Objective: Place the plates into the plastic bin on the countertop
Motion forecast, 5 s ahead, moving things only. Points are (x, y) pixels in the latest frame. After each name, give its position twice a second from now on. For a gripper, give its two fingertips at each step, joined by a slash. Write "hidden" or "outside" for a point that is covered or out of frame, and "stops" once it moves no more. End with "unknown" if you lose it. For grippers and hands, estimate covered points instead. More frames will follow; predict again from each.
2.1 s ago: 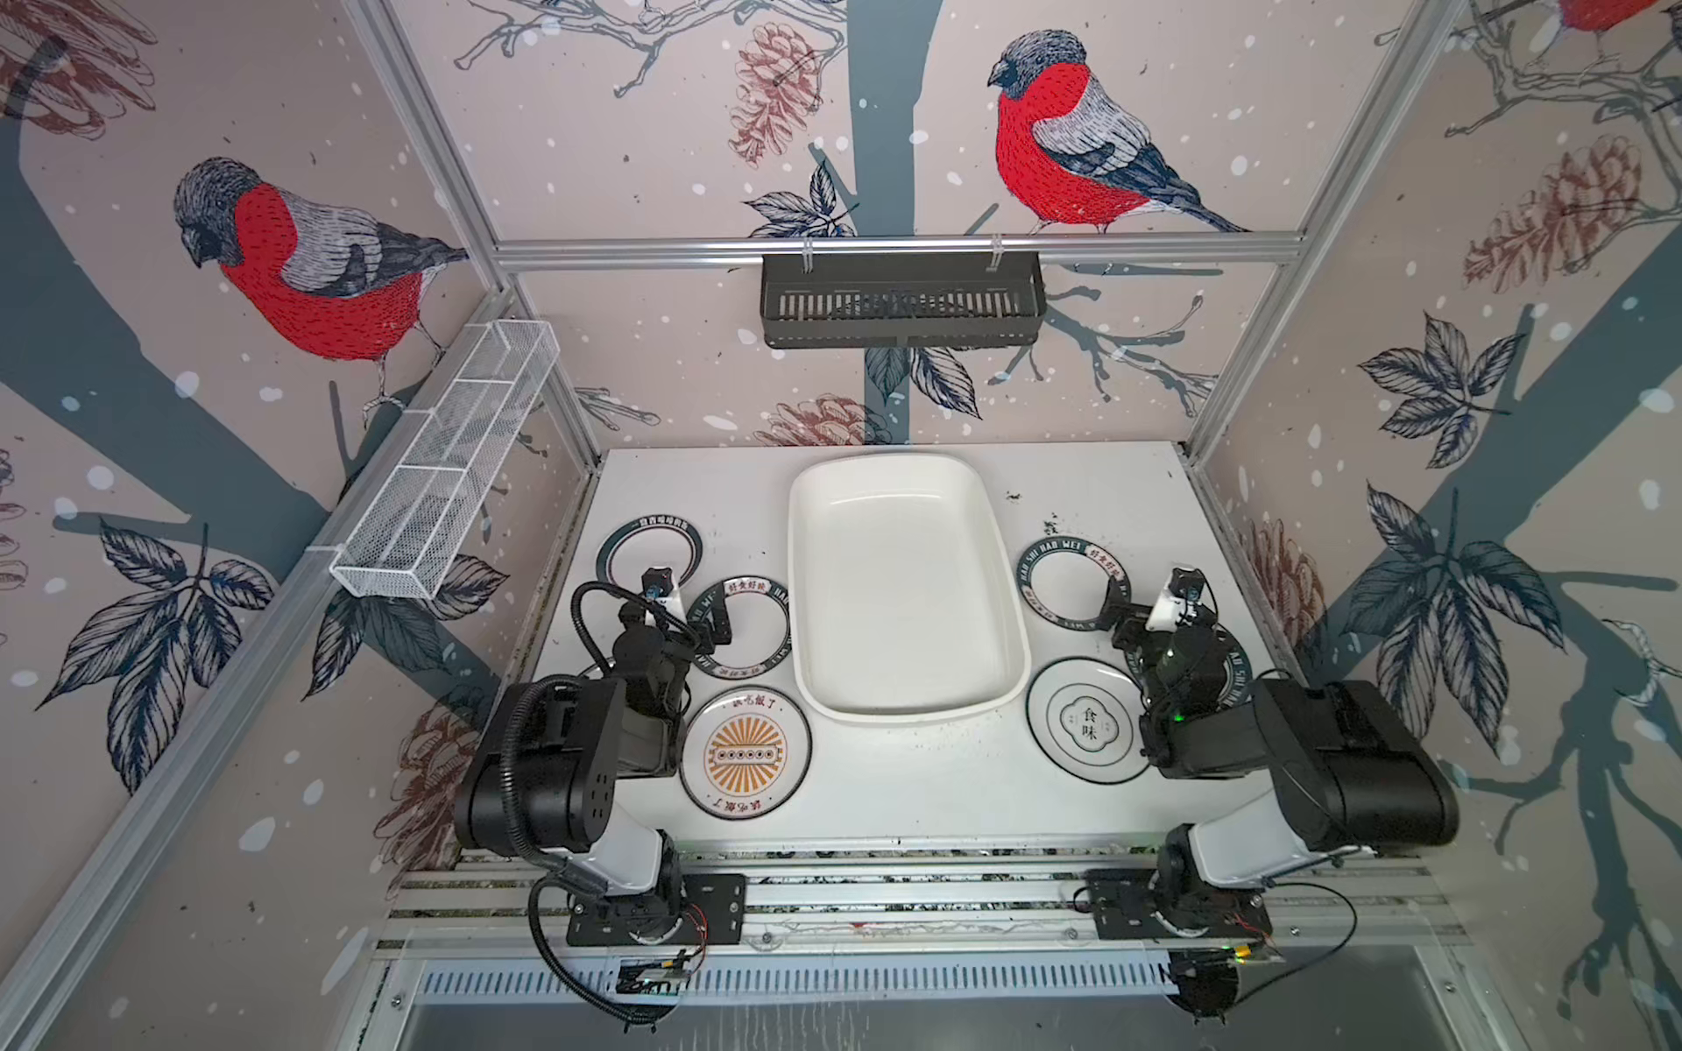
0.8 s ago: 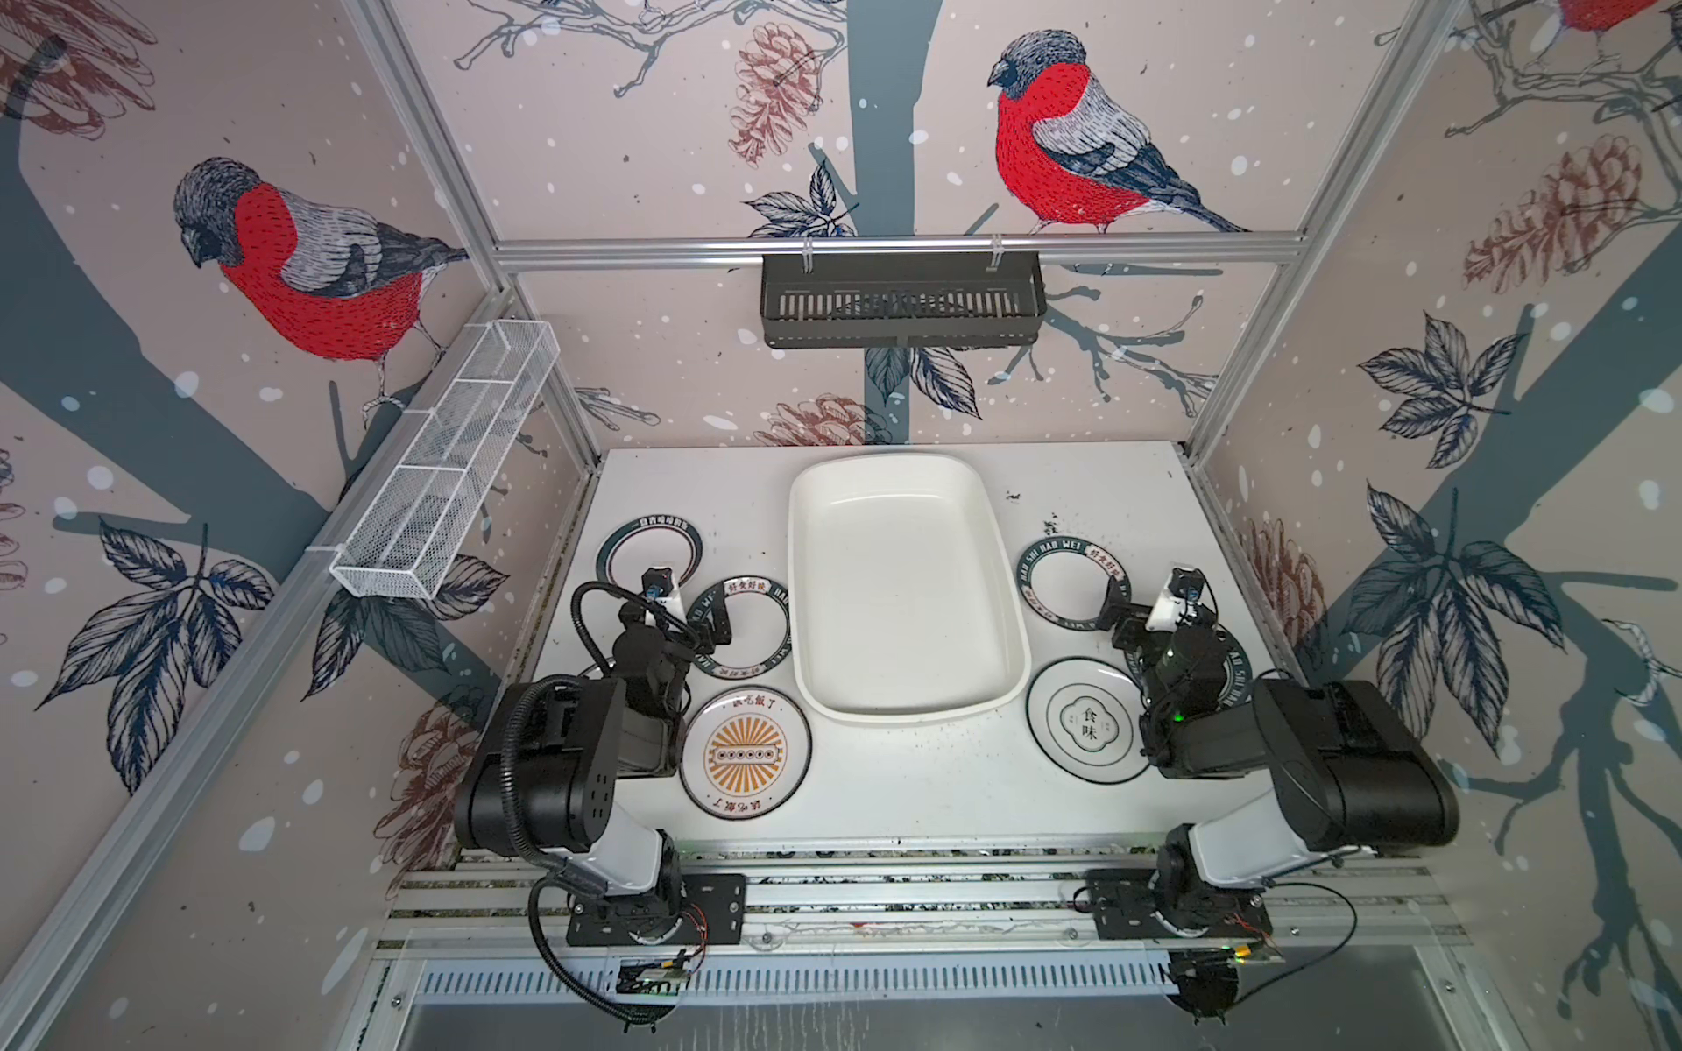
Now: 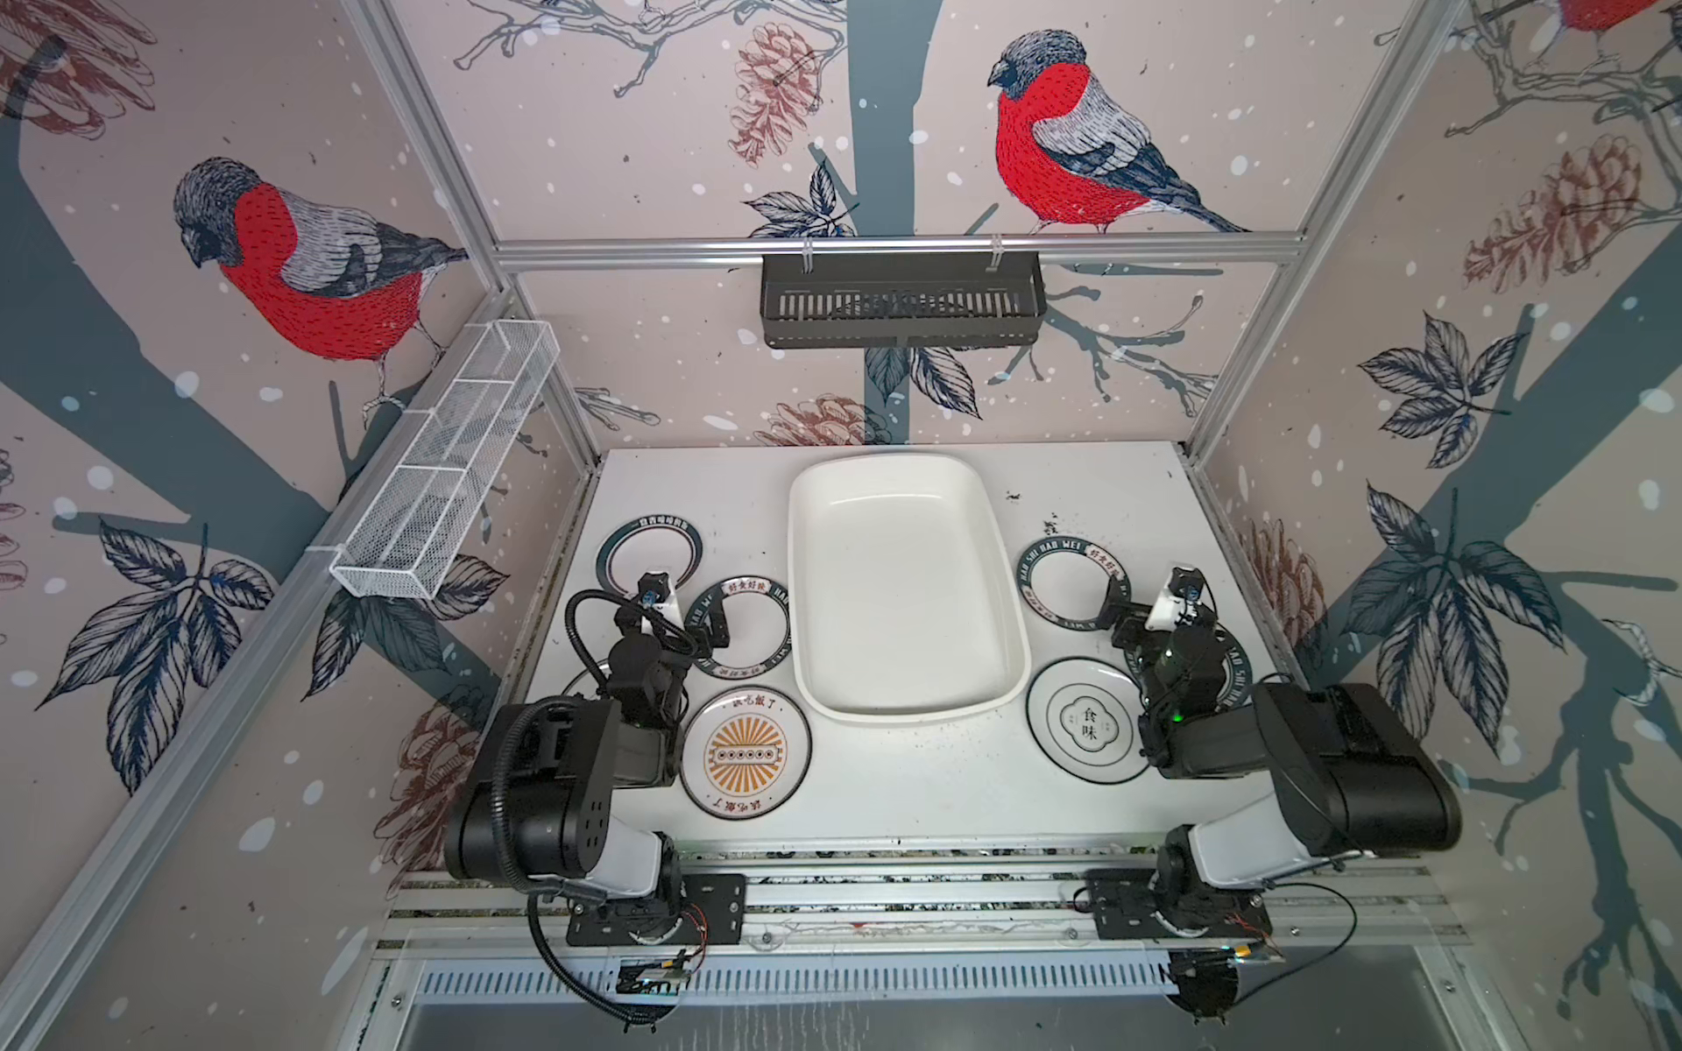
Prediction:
robot's left gripper: (652, 586)/(717, 585) (658, 564)/(724, 570) (673, 526)/(737, 541) (702, 512)/(760, 530) (735, 540)/(788, 561) (745, 546)/(796, 568) stops
robot's right gripper: (1115, 579)/(1179, 590) (1148, 518)/(1211, 547) (1116, 540)/(1170, 571) (1105, 547)/(1137, 580) (1119, 538)/(1146, 566) (1112, 551)/(1134, 574) (1109, 555)/(1128, 574) (1109, 562)/(1127, 580) (1108, 568)/(1126, 586) (1099, 578)/(1113, 594) (1094, 578)/(1101, 588)

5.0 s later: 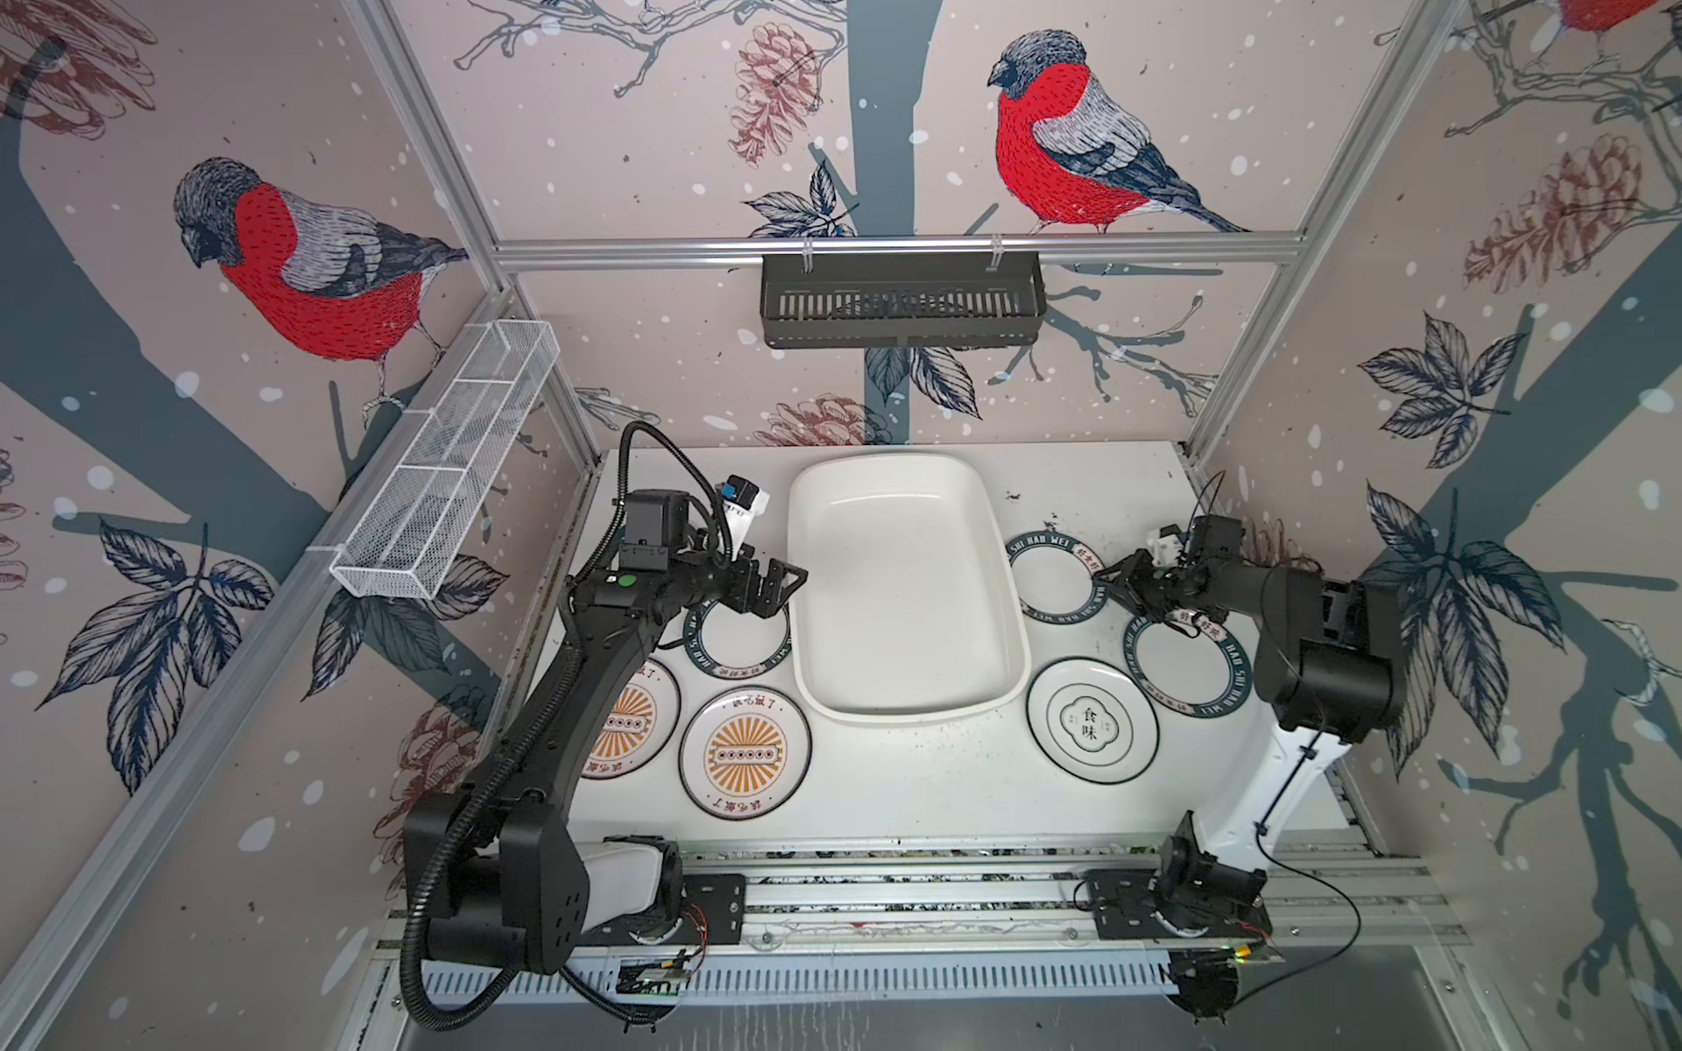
green-rimmed plate: (1054, 575) (1052, 573) (1049, 573) (1052, 564) (1056, 549) (1085, 510) (1096, 489) (1023, 491) (948, 510) (901, 531) (872, 545)
robot's left gripper: (755, 551)/(804, 575) (757, 551)/(807, 575) (758, 552)/(807, 576) (760, 552)/(809, 576) (759, 549)/(809, 574) (747, 527)/(800, 554) (730, 523)/(788, 545) (722, 506)/(782, 525) (729, 488)/(788, 507) (732, 499)/(790, 520) (745, 508)/(801, 529)
robot's right gripper: (1094, 578)/(1101, 588) (1094, 576)/(1099, 583) (1091, 574)/(1097, 581) (1089, 576)/(1090, 578) (1105, 559)/(1106, 560) (1136, 529)/(1136, 530) (1147, 507)/(1148, 508) (1086, 492)/(1086, 493) (998, 512)/(998, 513) (949, 536)/(949, 536) (918, 542)/(919, 542)

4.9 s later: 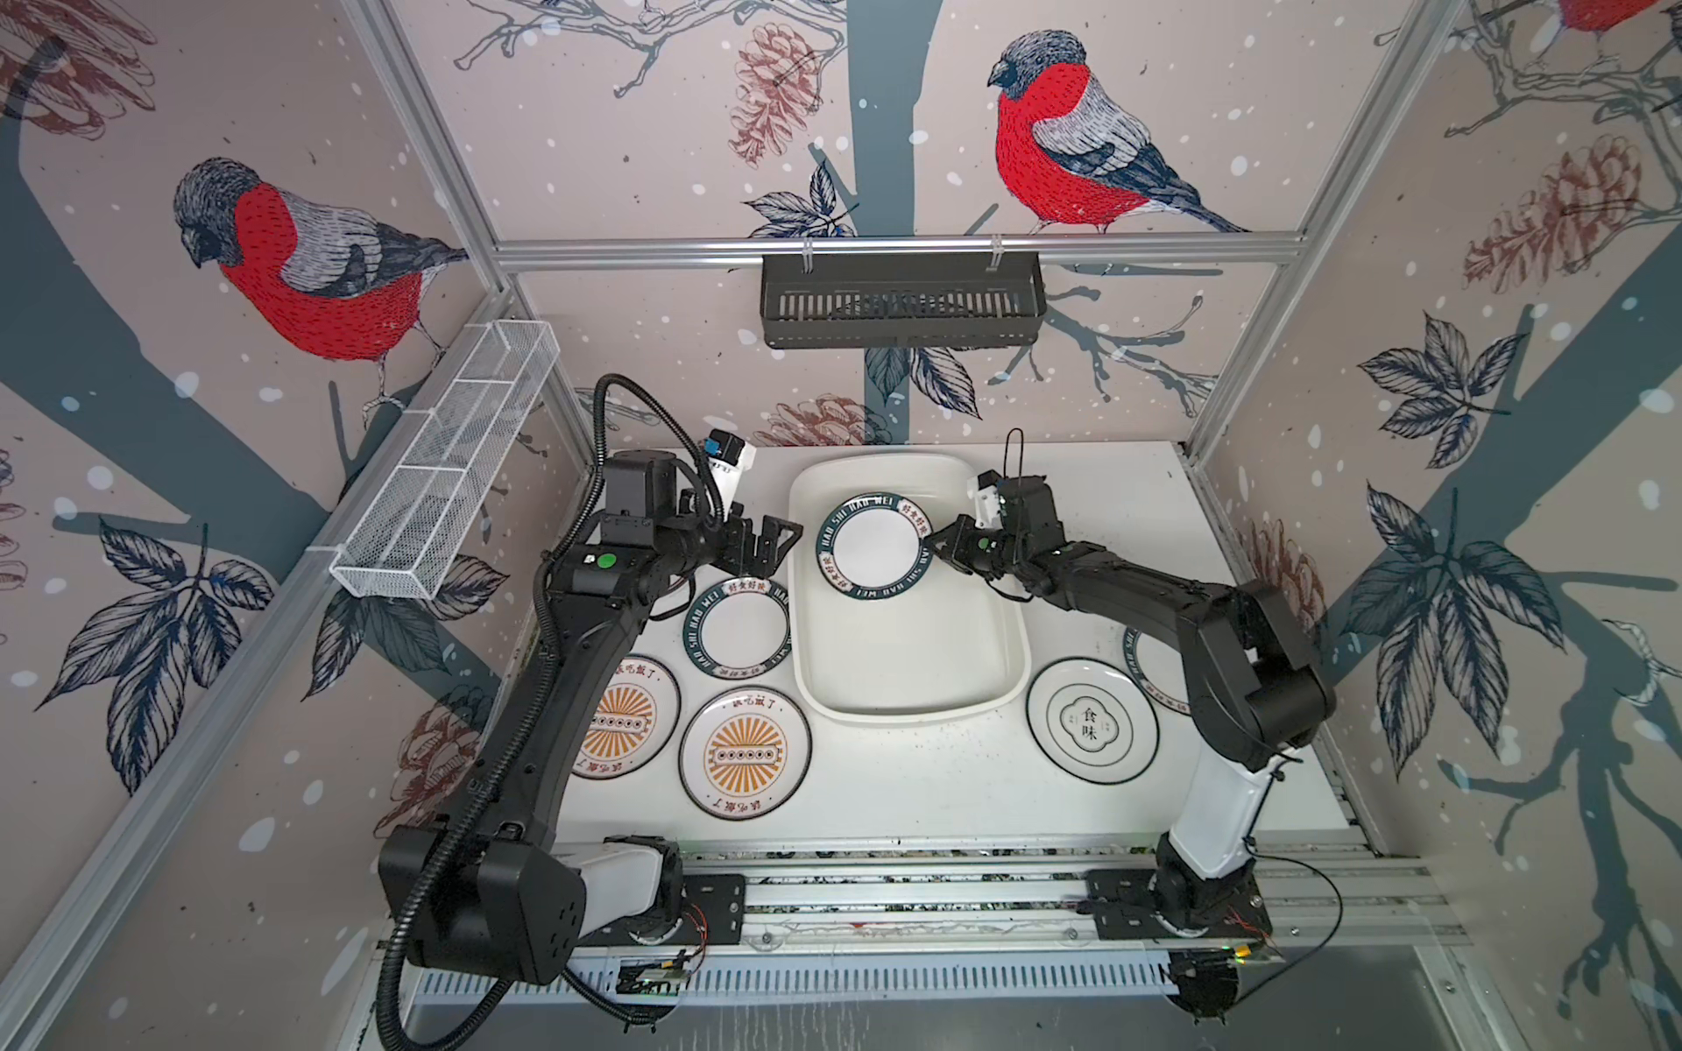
robot's right gripper: (924, 541)/(925, 542) (911, 545)/(913, 546) (907, 546)/(910, 548) (907, 539)/(917, 546) (913, 531)/(926, 538) (994, 512)/(1014, 520) (1126, 571)/(1160, 599) (1211, 627)/(1242, 673) (1250, 670)/(1279, 726) (1236, 685)/(1260, 737) (1210, 675)/(1229, 721)

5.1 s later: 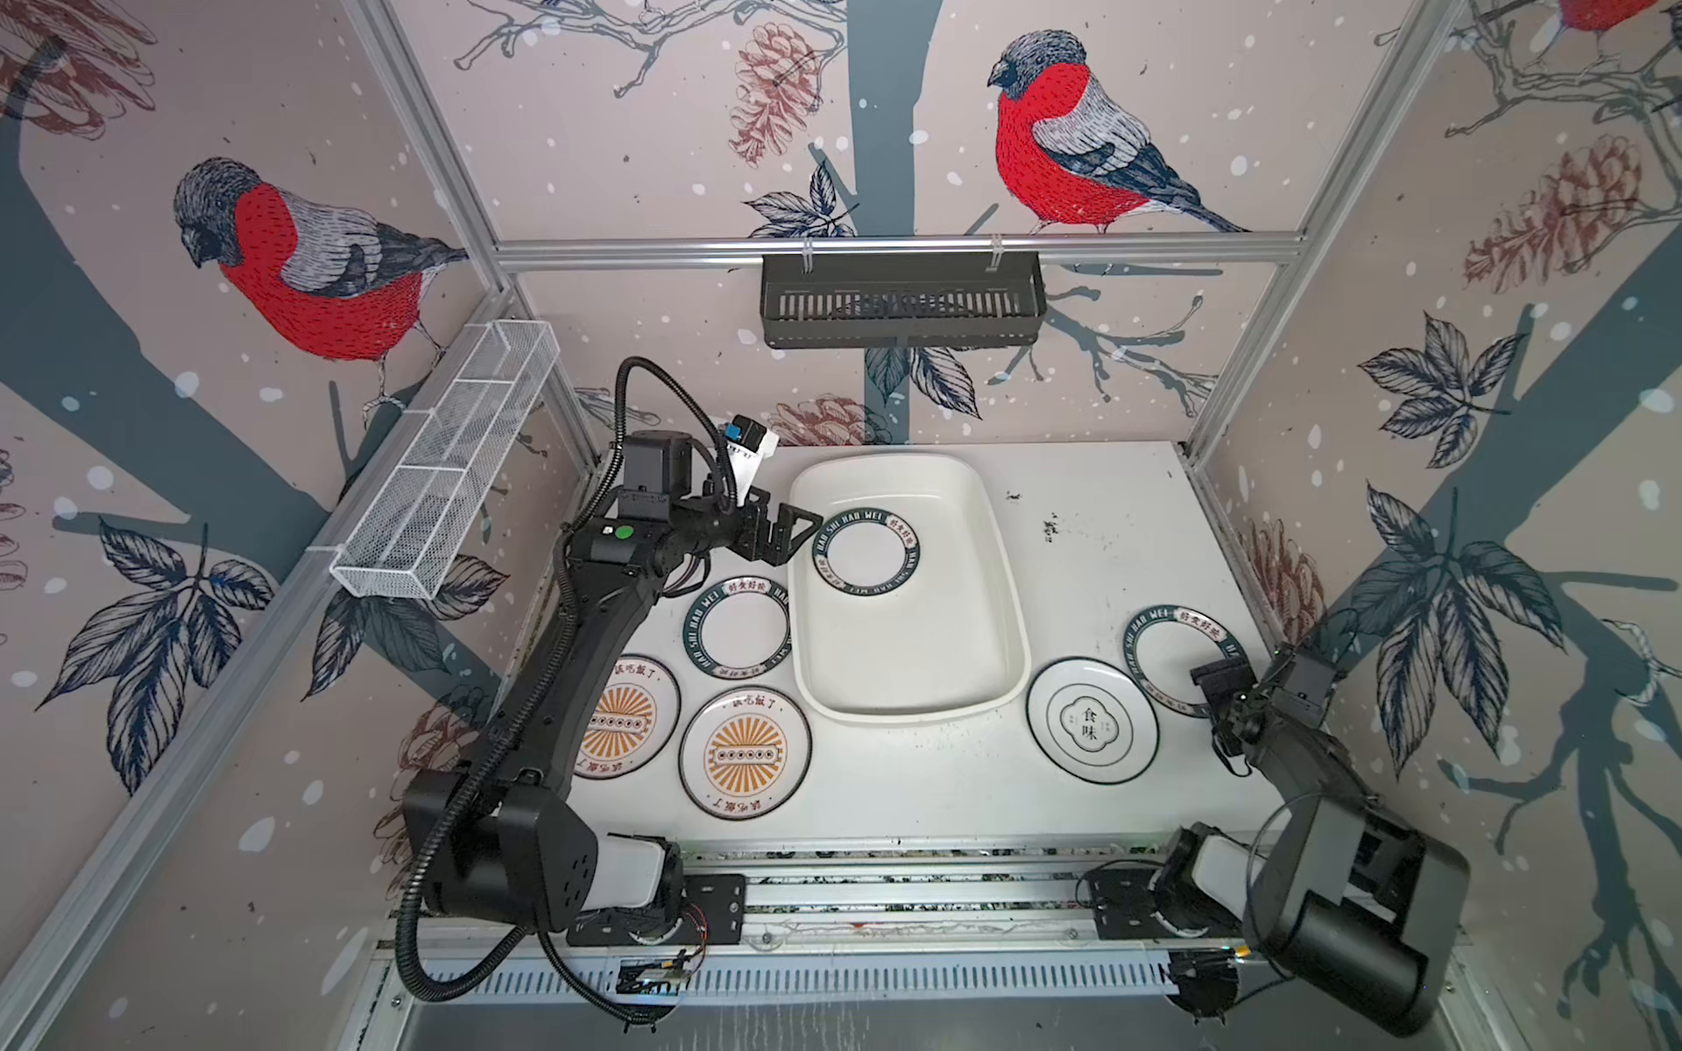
green-rimmed plate: (1185, 660) (1163, 634) (1147, 616) (1144, 613) (1141, 610) (1139, 605) (1148, 581) (1130, 541) (1042, 494) (943, 500) (898, 519)
robot's right gripper: (1203, 671)/(1222, 715) (1183, 653)/(1196, 683) (1166, 651)/(1171, 666) (1162, 657)/(1165, 666) (1164, 656)/(1165, 659) (1163, 651)/(1164, 653) (1175, 627)/(1175, 629) (1162, 583)/(1162, 585) (1080, 530)/(1081, 531) (986, 530)/(986, 531) (941, 544)/(942, 545)

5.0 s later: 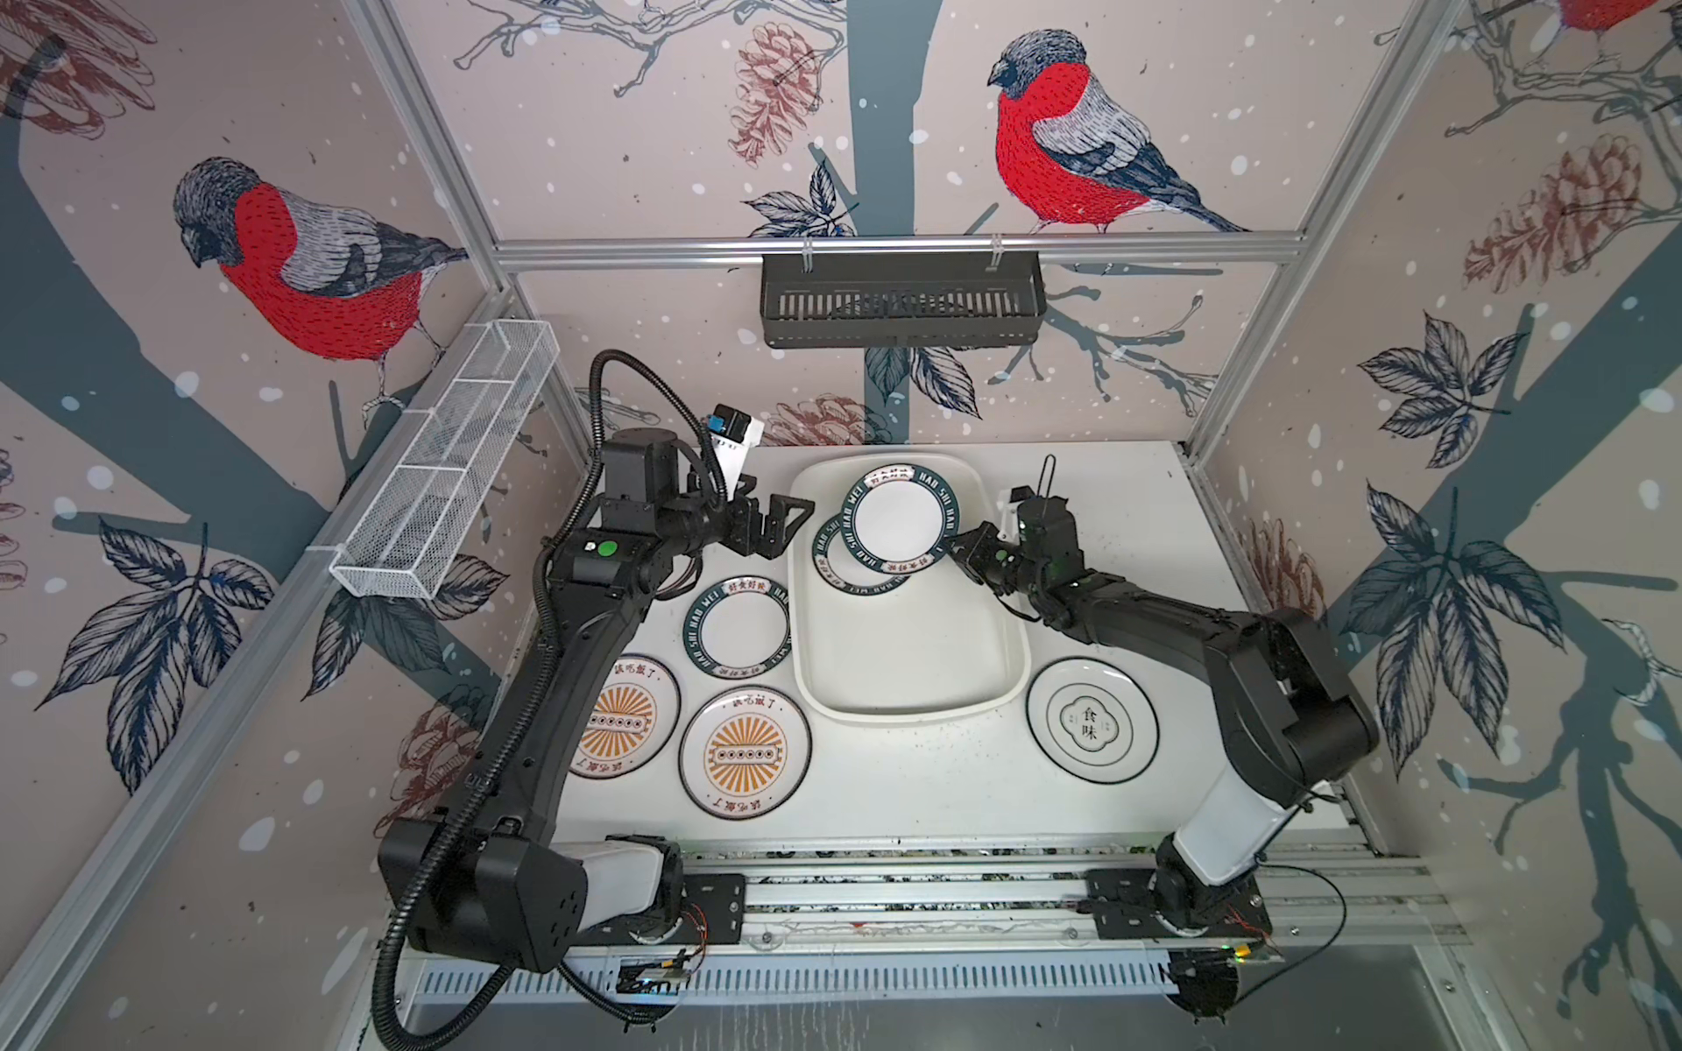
green-rimmed plate: (899, 518) (879, 532) (870, 541) stops
robot's right gripper: (942, 543)/(944, 544) (920, 551)/(921, 552) (912, 558)/(913, 559) (909, 561)/(912, 564) (906, 560)/(915, 568) (910, 563)/(920, 572) (907, 567)/(910, 569) (880, 596)/(882, 596) stops

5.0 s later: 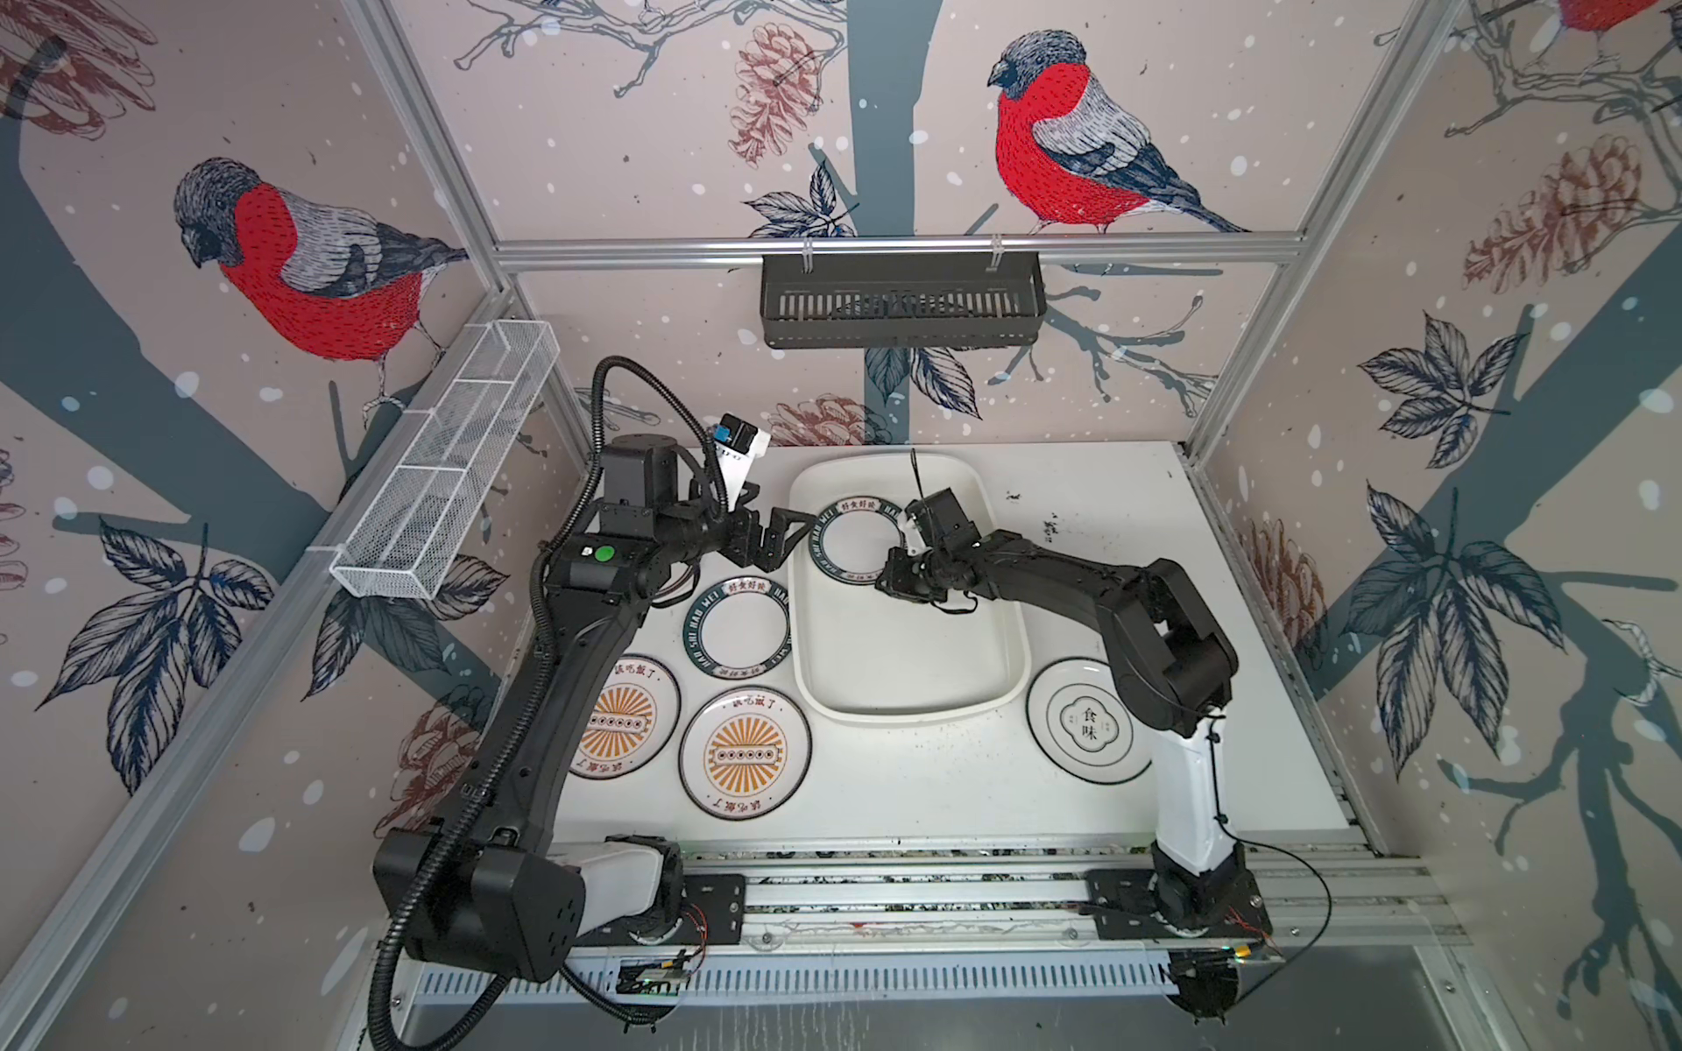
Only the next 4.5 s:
white plate with thin black rim: (1091, 720) (1091, 720) (1091, 720) (1091, 720) (1090, 720) (1086, 718) (1077, 709) (1072, 691) (1072, 681) (1068, 667)
robot's left gripper: (760, 489)/(812, 519) (759, 489)/(812, 520) (770, 481)/(821, 513) (791, 486)/(839, 520) (804, 493)/(851, 528) stops
robot's right gripper: (875, 583)/(885, 585) (912, 555)/(927, 558) (1093, 572)/(1116, 591) (1184, 654)/(1206, 688) (1163, 704)/(1185, 738) (1124, 735)/(1143, 765) (1106, 734)/(1122, 761) (1100, 720)/(1113, 743) (1106, 706)/(1116, 727) (1102, 701)/(1107, 713)

